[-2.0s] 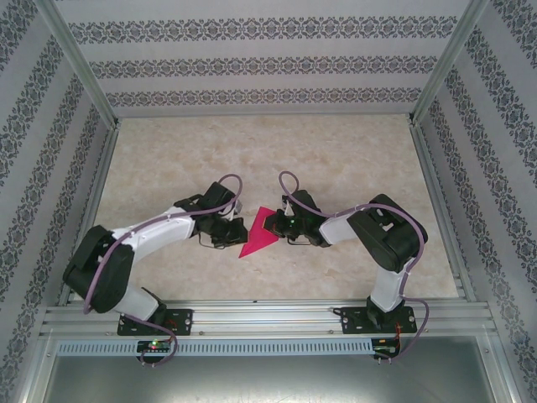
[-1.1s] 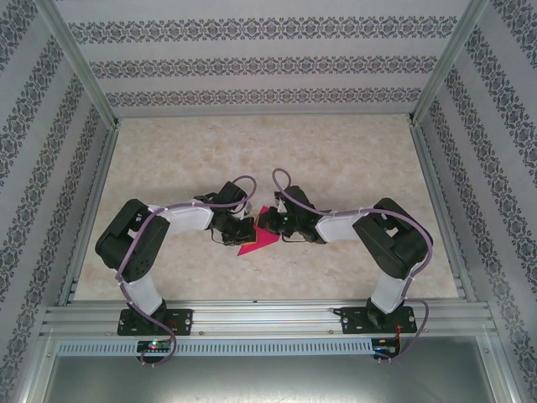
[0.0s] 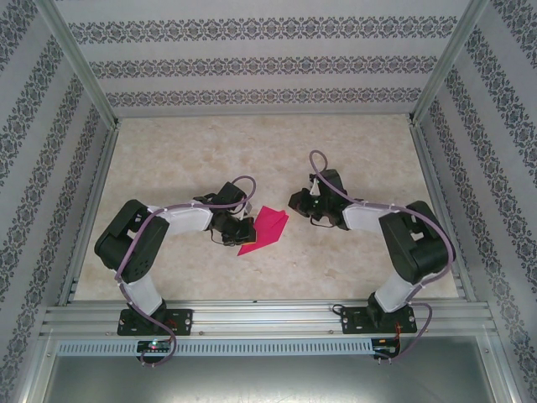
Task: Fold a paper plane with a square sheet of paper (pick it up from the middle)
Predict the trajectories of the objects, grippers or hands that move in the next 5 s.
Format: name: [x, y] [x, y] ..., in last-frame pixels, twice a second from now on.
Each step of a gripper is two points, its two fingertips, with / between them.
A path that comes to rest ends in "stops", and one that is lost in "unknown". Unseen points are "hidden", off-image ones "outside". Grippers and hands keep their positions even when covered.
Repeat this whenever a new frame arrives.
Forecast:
robot's right gripper: [289, 203]/[290, 204] [268, 221]/[269, 222] [260, 228]/[262, 228] [259, 230]/[260, 230] [265, 218]/[274, 220] [271, 235]/[280, 240] [271, 236]/[278, 240] [271, 235]/[276, 238] [271, 232]/[278, 236] [268, 234]/[275, 238] [261, 227]/[269, 231]

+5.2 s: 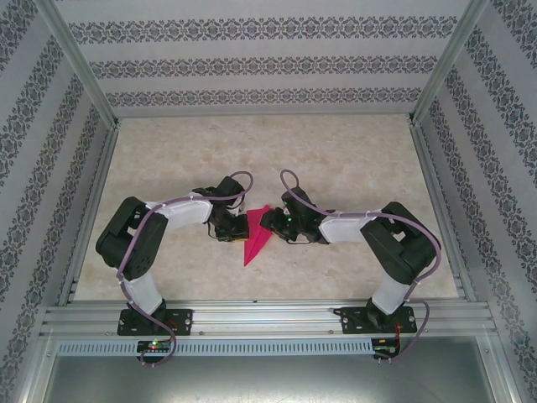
pink folded paper: [257, 231] [257, 231] [256, 231] [256, 231] [256, 231] [263, 219] [281, 210] [280, 227] [262, 234] stops
robot's left gripper: [244, 239]/[247, 239] [245, 239]/[247, 238] [245, 239]/[247, 238] [245, 239]/[247, 238] [244, 240]/[247, 239] [243, 234]/[246, 233] [220, 228]/[223, 227] [189, 226]/[193, 225] [189, 226]/[194, 224] [218, 230]/[224, 227] [230, 234]/[241, 229]
robot's right gripper: [262, 224]/[269, 229] [260, 227]/[268, 232] [253, 226]/[262, 232] [254, 224]/[263, 231] [254, 225]/[260, 230] [258, 226]/[258, 227] [292, 189]/[293, 189] [269, 223]/[274, 220] [252, 218]/[269, 220] [261, 236]/[266, 237] [268, 234]/[272, 237]

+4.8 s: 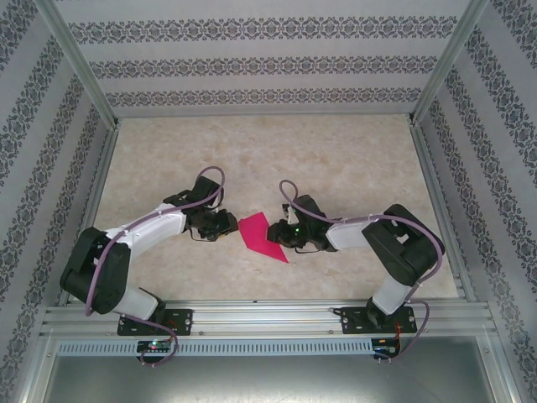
pink folded paper: [261, 235] [263, 235] [263, 235] [264, 233] [266, 229] [266, 229] [266, 229] [265, 230] [264, 230] [256, 227] [251, 227]
robot's left gripper: [227, 233]/[236, 230] [237, 234]/[248, 228] [246, 233]/[254, 228] [253, 226]/[254, 226] [254, 221]/[255, 221] [254, 222]/[254, 221] [254, 222]/[254, 221] [254, 222]/[254, 222] [252, 223]/[252, 222] [223, 214]/[232, 208] [222, 220]/[236, 211]
robot's right gripper: [267, 237]/[271, 239] [269, 234]/[272, 236] [268, 233]/[272, 236] [266, 231]/[272, 235] [274, 227]/[284, 227] [263, 253]/[271, 244] [264, 243]/[269, 237] [266, 242]/[270, 237] [268, 239]/[268, 239] [259, 238]/[259, 238] [251, 234]/[252, 234]

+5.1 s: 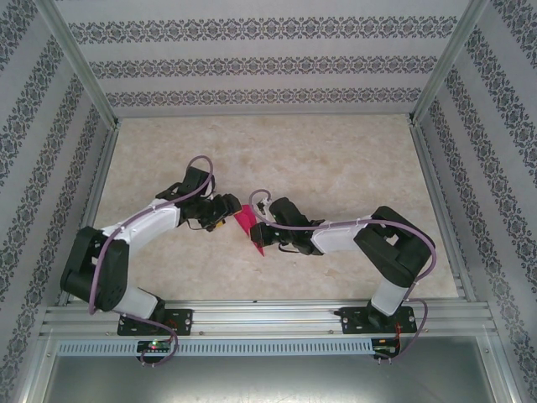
robot's left gripper: [225, 221]/[239, 211] [231, 222]/[244, 210] [233, 224]/[240, 217] [236, 224]/[236, 223] [236, 224]/[236, 224] [236, 225]/[237, 223] [212, 216]/[226, 207] [216, 223]/[226, 217] [231, 226]/[239, 220] [242, 222]/[249, 217] [244, 224]/[251, 219]
robot's right gripper: [251, 233]/[251, 233] [248, 242]/[248, 242] [248, 240]/[248, 240] [248, 245]/[253, 239] [249, 244]/[253, 238] [252, 240]/[252, 239] [251, 236]/[251, 235] [248, 238]/[248, 238] [246, 234]/[246, 235] stops

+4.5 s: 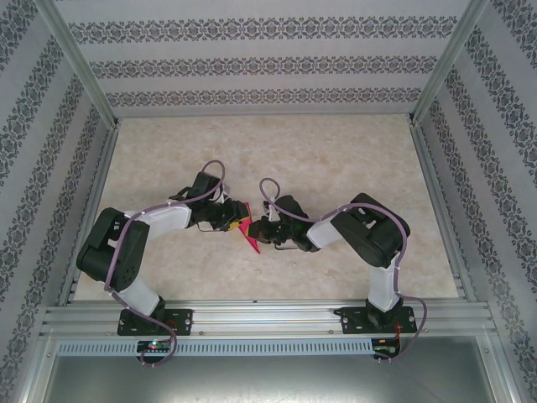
robot's right gripper: [247, 233]/[248, 233] [247, 233]/[248, 233] [249, 233]/[251, 234] [256, 238]/[257, 238] [254, 239]/[256, 239] [256, 245]/[258, 245] [262, 245]/[265, 245] [245, 240]/[245, 240] [251, 244]/[252, 244] [252, 248]/[253, 248] [254, 254]/[255, 254]

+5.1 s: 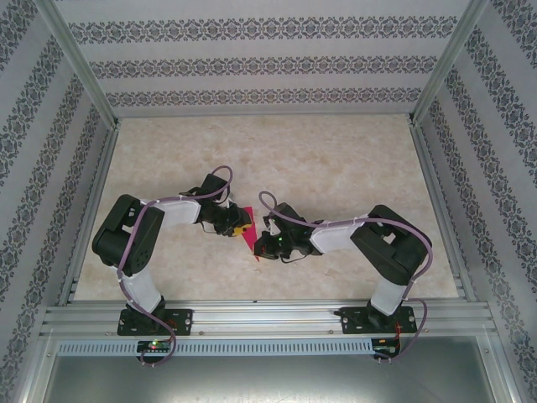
robot's left gripper: [244, 230]/[250, 226] [245, 231]/[250, 226] [245, 230]/[250, 226] [245, 230]/[250, 226] [244, 220]/[252, 215] [244, 222]/[252, 217] [241, 224]/[249, 219] [229, 217]/[236, 211] [216, 211]/[223, 204] [240, 214]/[246, 209] [243, 229]/[246, 227]
robot's right gripper: [255, 255]/[255, 255] [259, 261]/[259, 261] [251, 249]/[252, 249] [251, 243]/[251, 243] [251, 244]/[251, 244] stops

